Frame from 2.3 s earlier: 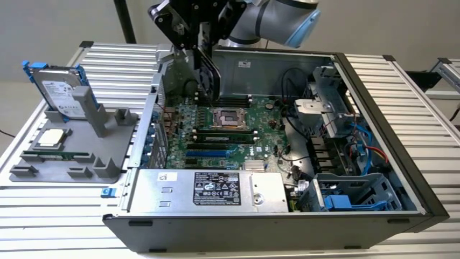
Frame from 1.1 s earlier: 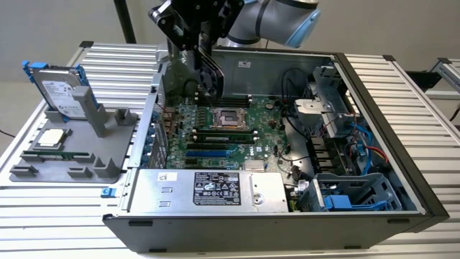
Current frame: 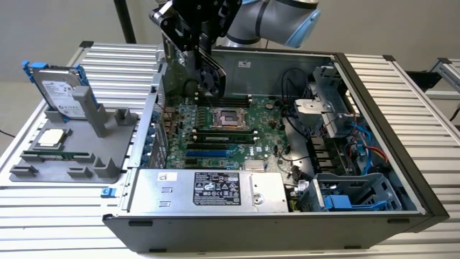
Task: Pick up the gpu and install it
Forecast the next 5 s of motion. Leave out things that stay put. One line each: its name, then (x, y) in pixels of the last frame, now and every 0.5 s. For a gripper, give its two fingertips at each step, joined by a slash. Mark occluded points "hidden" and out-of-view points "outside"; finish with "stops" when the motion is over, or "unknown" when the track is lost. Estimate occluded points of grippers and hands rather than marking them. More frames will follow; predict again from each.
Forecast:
graphics card: (200, 63) (200, 63) (201, 63) (201, 63) (201, 63) (203, 62) (205, 62) (208, 62) (210, 62) stops
gripper: (199, 65)/(199, 65) (199, 65)/(199, 65) (200, 65)/(200, 65) (202, 65)/(202, 65) (204, 65)/(204, 65) (205, 65)/(205, 65) (209, 66)/(209, 66) (212, 66)/(212, 66) (215, 66)/(215, 66) (218, 66)/(218, 66) (219, 66)/(219, 66)

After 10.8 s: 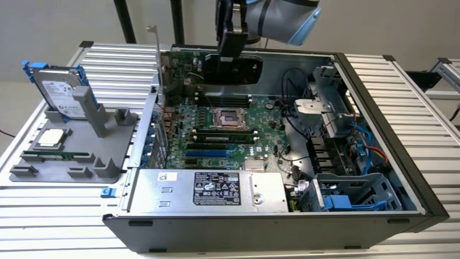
graphics card: (211, 68) (212, 69) (212, 69) (212, 70) (214, 71) (216, 73) (217, 75) (218, 77) (220, 78) stops
gripper: (223, 68)/(223, 68) (223, 68)/(223, 68) (223, 68)/(223, 68) (223, 69)/(223, 69) (223, 71)/(223, 71) (226, 72)/(226, 72) (229, 74)/(229, 74) (230, 77)/(230, 77) (231, 79)/(231, 79) stops

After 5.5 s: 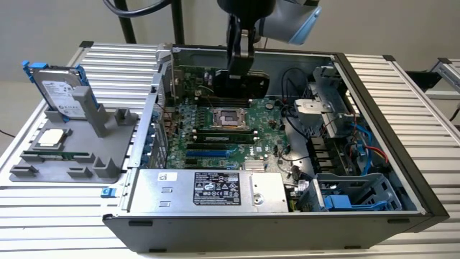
graphics card: (221, 83) (222, 84) (223, 85) (224, 87) (225, 88) (225, 89) (225, 90) (225, 91) stops
gripper: (231, 83)/(231, 83) (232, 84)/(232, 84) (232, 85)/(232, 85) (232, 85)/(232, 85) (235, 88)/(235, 88) (235, 90)/(235, 90) (235, 91)/(235, 91) stops

